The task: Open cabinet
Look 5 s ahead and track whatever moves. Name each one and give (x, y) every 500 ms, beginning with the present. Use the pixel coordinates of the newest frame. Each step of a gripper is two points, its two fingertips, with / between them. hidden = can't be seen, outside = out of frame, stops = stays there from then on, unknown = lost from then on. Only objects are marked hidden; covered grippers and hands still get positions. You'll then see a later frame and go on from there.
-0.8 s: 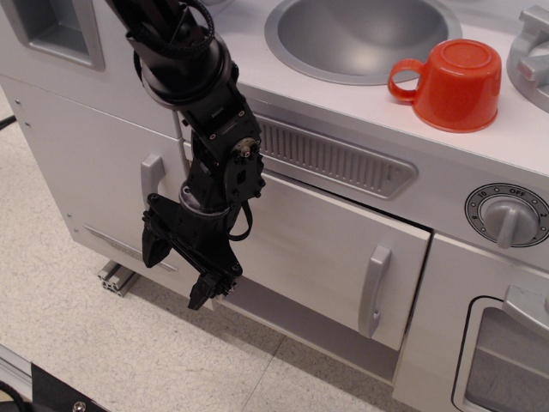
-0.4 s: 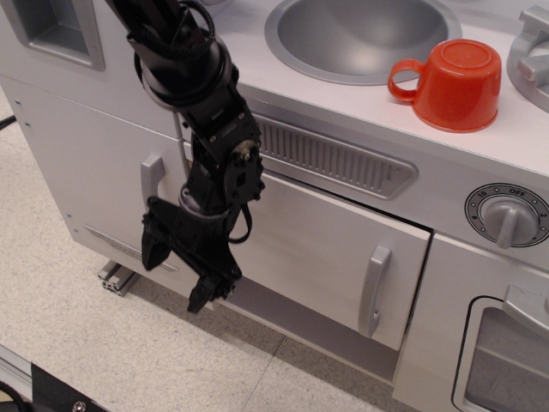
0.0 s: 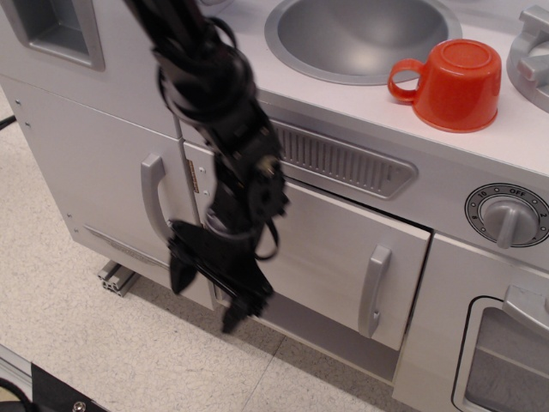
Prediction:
white cabinet door with gray handle: (303, 246) (303, 246) (303, 246) (303, 246) (303, 246) (294, 260) (290, 267) (290, 267) (290, 267) (289, 268) (265, 289)
black robot gripper: (178, 293)/(227, 332) (231, 292)/(285, 328) (284, 291)/(343, 324) (329, 289)/(391, 318) (353, 290)/(384, 305) (322, 318)/(353, 333) (283, 324)/(332, 354) (305, 272)/(366, 301) (331, 240)/(399, 267) (350, 249)/(416, 276) (311, 284)/(370, 317)

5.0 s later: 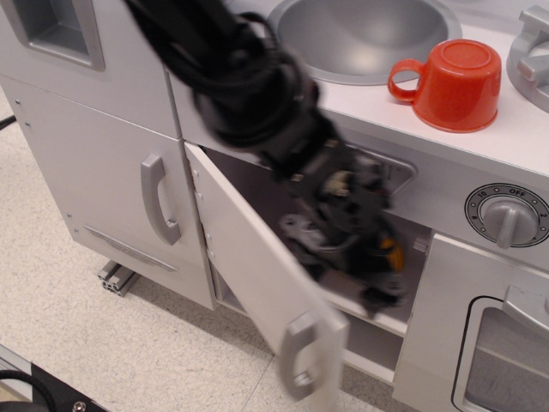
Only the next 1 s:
white cabinet door with gray handle: (265, 289) (213, 297) (161, 306)
black robot gripper: (311, 284)/(370, 317) (249, 293)/(305, 326) (188, 302)/(240, 335)

